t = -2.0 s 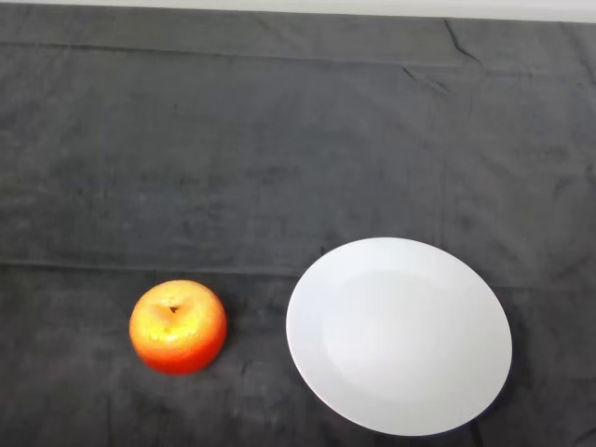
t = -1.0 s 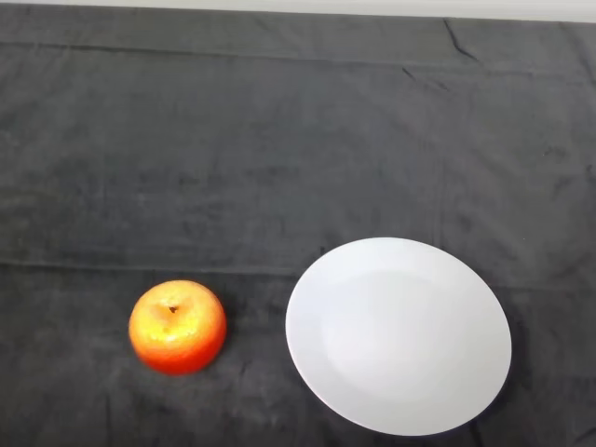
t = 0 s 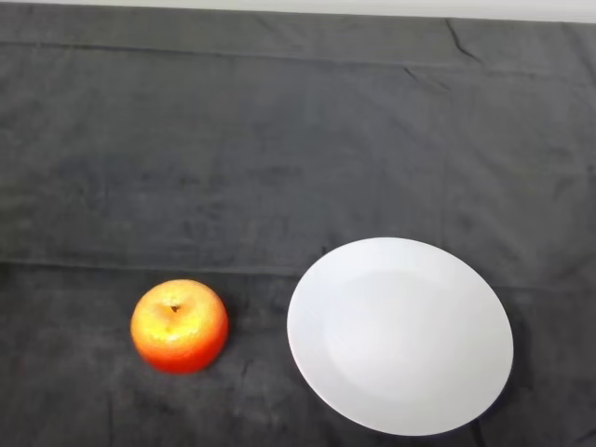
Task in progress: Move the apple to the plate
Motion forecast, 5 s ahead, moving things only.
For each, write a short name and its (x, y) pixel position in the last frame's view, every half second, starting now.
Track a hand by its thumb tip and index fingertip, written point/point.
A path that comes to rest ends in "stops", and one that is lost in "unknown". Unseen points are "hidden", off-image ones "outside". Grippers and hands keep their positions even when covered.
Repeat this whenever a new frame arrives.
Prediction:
red-yellow apple: (178, 327) (178, 327) (178, 327) (178, 327) (178, 327) (178, 327) (178, 327) (178, 327) (194, 314) (210, 292) (210, 287)
black robot hand: outside (21, 305)/(0, 130) (50, 318)/(0, 135) (92, 325)/(48, 141) (125, 349)/(128, 159) (139, 377)/(168, 190) (148, 383)/(181, 197) (155, 386)/(195, 199) (177, 379)/(228, 189) (200, 344)/(229, 233) (201, 339)/(237, 231)

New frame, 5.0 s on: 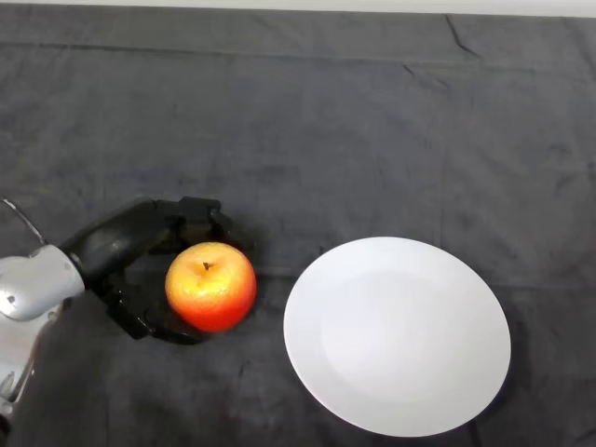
red-yellow apple: (210, 287) (209, 278) (195, 232) (258, 186) (315, 217) (370, 264) (389, 279) (395, 280) stops
black robot hand: (201, 339)/(237, 231) (198, 332)/(234, 223) (188, 287)/(226, 184) (252, 241)/(292, 138) (303, 271)/(353, 174) (354, 313)/(413, 224) (369, 328)/(436, 245) (374, 347)/(463, 206) (366, 345)/(455, 185) (318, 323)/(406, 147) (261, 297)/(330, 103)

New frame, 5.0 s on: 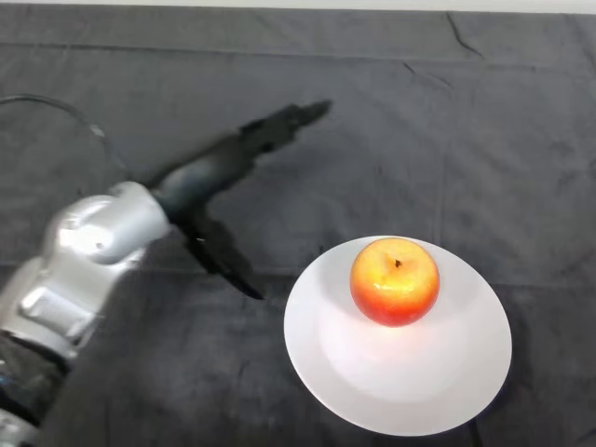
black robot hand: (261, 297)/(330, 103) (182, 275)/(217, 64) (150, 267)/(166, 49) (79, 264)/(64, 38) (14, 265)/(0, 47) outside outside outside outside outside outside

